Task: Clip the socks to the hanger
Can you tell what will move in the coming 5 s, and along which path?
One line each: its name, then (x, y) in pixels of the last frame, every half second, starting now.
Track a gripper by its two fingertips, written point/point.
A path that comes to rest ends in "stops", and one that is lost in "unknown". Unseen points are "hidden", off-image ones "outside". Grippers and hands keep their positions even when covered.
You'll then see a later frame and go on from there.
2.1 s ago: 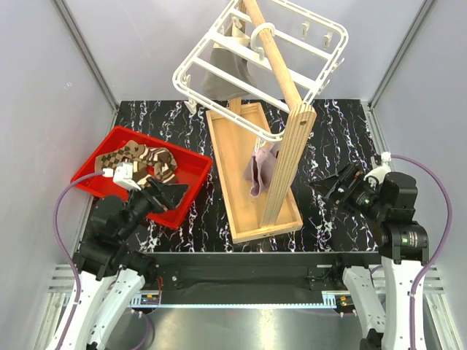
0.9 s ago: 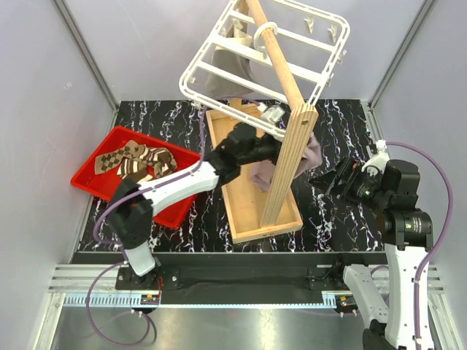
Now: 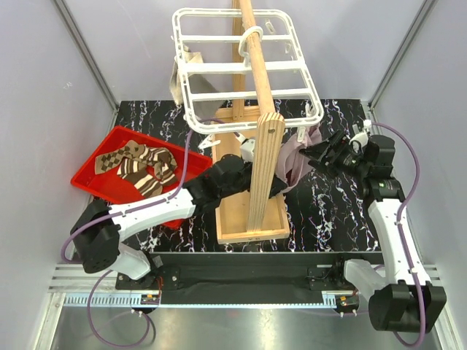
white clip hanger: (247, 69) (246, 67) (245, 67) (246, 68) (245, 68) (244, 68) (244, 67) (247, 65) (248, 62) stops
pink cloth: (294, 158) (289, 162) (287, 164) (289, 164) (290, 164) (288, 165) (285, 167) (280, 167) (275, 163) (273, 161) (276, 159)
grey and cream cloth: (194, 87) (183, 87) (182, 86) (190, 84) (196, 82) (200, 79) (201, 76) (200, 70) (208, 67) (211, 65) (208, 66)
robot's left gripper: (271, 179)/(286, 185) (255, 180)/(269, 180) (230, 193)/(238, 196) (202, 182)/(212, 186) (204, 212)/(215, 211) (174, 148)/(187, 151) (176, 126)/(198, 121) (171, 118)/(192, 112) (185, 107)/(206, 102) (189, 106)/(209, 101) (157, 131)/(180, 138)
robot's right gripper: (301, 151)/(309, 162) (297, 145)/(306, 156) (298, 138)/(310, 148) (306, 165)/(324, 174) (297, 201)/(312, 208) (304, 145)/(314, 146) (301, 115)/(306, 123) (297, 106)/(301, 113) (296, 95)/(297, 97) (296, 82)/(297, 84) (312, 89)/(320, 98)

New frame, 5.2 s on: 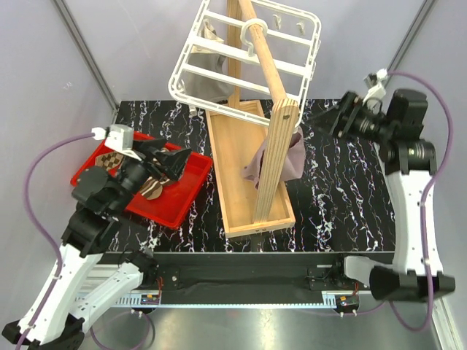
white clip hanger: (247, 60) (239, 61) (233, 61) (232, 61) (231, 64) stops
wooden stand: (257, 134) (251, 135) (247, 136) stops
pink cloth: (277, 158) (274, 159) (272, 160) (275, 157) (279, 146) (282, 137) stops
grey and cream cloth: (207, 67) (195, 69) (187, 71) (195, 77) (188, 102) (182, 119) (179, 115) (175, 110) stops
robot's left gripper: (167, 139)/(191, 147) (172, 148)/(194, 157) (176, 146)/(197, 155) (168, 141)/(192, 146) (178, 151)/(196, 155) (186, 158)/(202, 163) (193, 149)/(209, 153) (196, 150)/(207, 156) (220, 145)/(229, 149) (243, 134)/(255, 145) (265, 130)/(267, 132)
robot's right gripper: (307, 121)/(318, 127) (270, 182)/(279, 183) (265, 168)/(270, 168) (278, 142)/(282, 144) (295, 104)/(299, 107) (296, 117)/(306, 123) (306, 132)/(319, 134) (276, 136)/(282, 131) (268, 134)/(273, 128) (267, 130)/(273, 127) (279, 137)/(287, 135)

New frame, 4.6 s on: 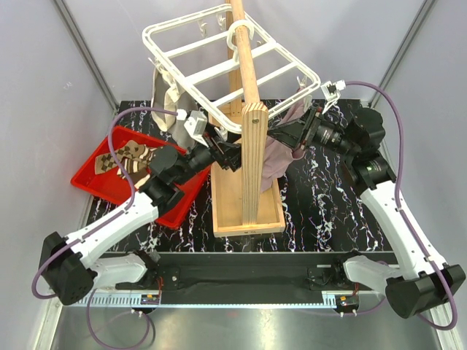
white clip hanger: (231, 66) (230, 66) (228, 65) (225, 64) (223, 61) (223, 60) (220, 58) (213, 55) stops
wooden stand: (247, 136) (247, 136) (247, 136) (247, 136) (247, 136) (247, 136) (244, 136) (234, 139) (230, 141) (230, 141) (237, 140)
pink cloth: (282, 143) (282, 139) (282, 137) (282, 134) (282, 133) (282, 133) (279, 133) (271, 137) (269, 140) (269, 141) (273, 138)
grey and cream cloth: (174, 109) (172, 108) (176, 115) (179, 122) (179, 122) (178, 116) (180, 115) (175, 119) stops
robot's left gripper: (245, 132)/(257, 144) (268, 131)/(270, 133) (279, 131)/(281, 134) (283, 128)/(286, 130) (281, 128)/(284, 130) (283, 128)/(286, 131) (280, 126)/(284, 129) (234, 136)/(254, 144) (197, 159)/(214, 157) (207, 213)/(207, 213) (233, 227)/(233, 227)
robot's right gripper: (268, 131)/(274, 128) (280, 137)/(289, 135) (282, 133)/(293, 130) (276, 128)/(291, 122) (274, 127)/(288, 123) (273, 121)/(288, 119) (278, 116)/(278, 116) (278, 114)/(278, 114) (278, 116)/(278, 116) (274, 118)/(274, 118) (274, 121)/(274, 121)

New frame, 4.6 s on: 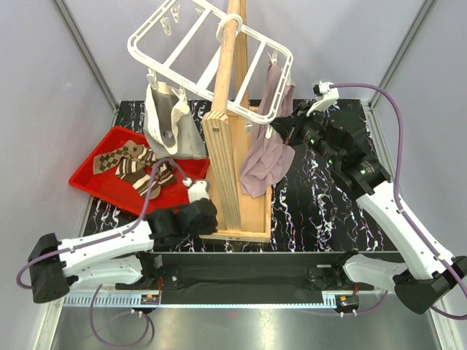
wooden stand: (230, 141) (240, 139) (248, 138) stops
pink cloth: (269, 141) (274, 136) (277, 132) stops
grey and cream cloth: (172, 124) (175, 119) (177, 114) (178, 112) (175, 111) stops
brown checkered sock: (118, 156) (119, 156) (120, 156) (120, 156) (120, 156) (120, 156) (120, 155) (122, 155) (124, 152) (125, 139) (132, 131)
brown striped sock: (147, 171) (148, 171) (149, 171) (149, 171) (149, 171) (149, 171) (150, 171) (153, 171) (155, 172) (157, 173) (159, 175)
robot's left gripper: (216, 222)/(216, 222) (241, 224)/(241, 224) (209, 203)/(215, 202) (134, 179)/(152, 162) (120, 165)/(130, 154) (96, 160)/(104, 147) (104, 163)/(114, 150) (113, 156)/(113, 155) (122, 146)/(122, 146) (141, 144)/(141, 144) (103, 107)/(103, 107)
robot's right gripper: (274, 120)/(274, 120) (275, 120)/(275, 120) (275, 120)/(275, 120) (274, 121)/(274, 121) (270, 123)/(270, 123) (268, 124)/(268, 124) (267, 125)/(267, 125) (268, 125)/(268, 125) (268, 125)/(268, 125) (268, 125)/(268, 125) (264, 126)/(264, 126)

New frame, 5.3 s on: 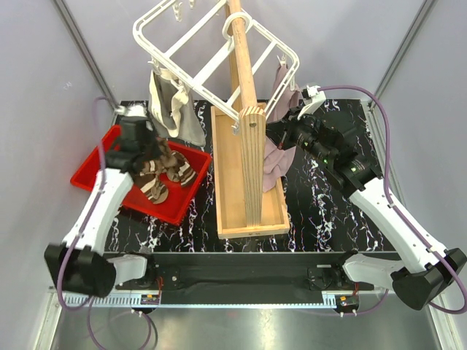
grey and cream cloth: (175, 109) (174, 109) (173, 109) (172, 109) (179, 108) (174, 109) (176, 109) (173, 109) (172, 109) (174, 102) (175, 97)
brown checkered sock: (159, 152) (164, 162) (170, 172) (175, 182) (175, 182) (170, 182) (167, 166) (201, 184) (232, 177) (232, 178) (241, 174)
robot's left gripper: (156, 148)/(156, 148) (160, 167)/(176, 161) (156, 188)/(165, 171) (168, 193)/(167, 176) (170, 193)/(168, 179) (166, 179)/(166, 178) (162, 144)/(162, 144) (212, 170)/(212, 170) (242, 161)/(242, 161) (249, 154)/(249, 154) (249, 150)/(249, 150)

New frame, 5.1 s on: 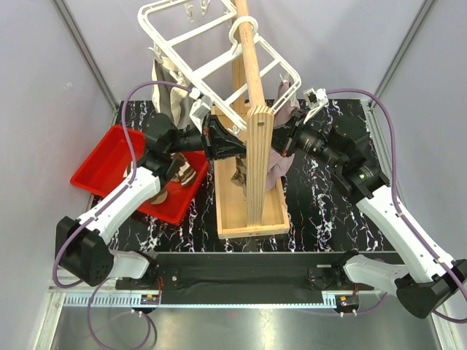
grey and cream cloth: (175, 97) (172, 96) (176, 98) (178, 99) (181, 101) (183, 103) (186, 99) (187, 96) (188, 92) (184, 92) (182, 92)
brown checkered sock: (243, 174) (232, 175) (240, 171) (243, 172) (247, 173) (251, 173) (253, 165) (253, 164) (252, 165) (246, 169) (244, 169)
robot's left gripper: (249, 149)/(249, 149) (249, 142)/(249, 143) (250, 144)/(250, 144) (251, 148)/(251, 148) (252, 147)/(252, 147) (262, 147)/(262, 147) (266, 141)/(266, 141) (263, 146)/(263, 146) (261, 147)/(261, 147) (255, 148)/(255, 148) (255, 147)/(255, 148)
robot's right gripper: (258, 134)/(258, 134) (259, 135)/(259, 135) (260, 135)/(260, 135) (263, 133)/(263, 133) (266, 128)/(266, 128) (272, 124)/(272, 124) (273, 124)/(273, 124) (269, 127)/(269, 127) (266, 131)/(266, 131) (266, 131)/(266, 131) (266, 135)/(266, 135)

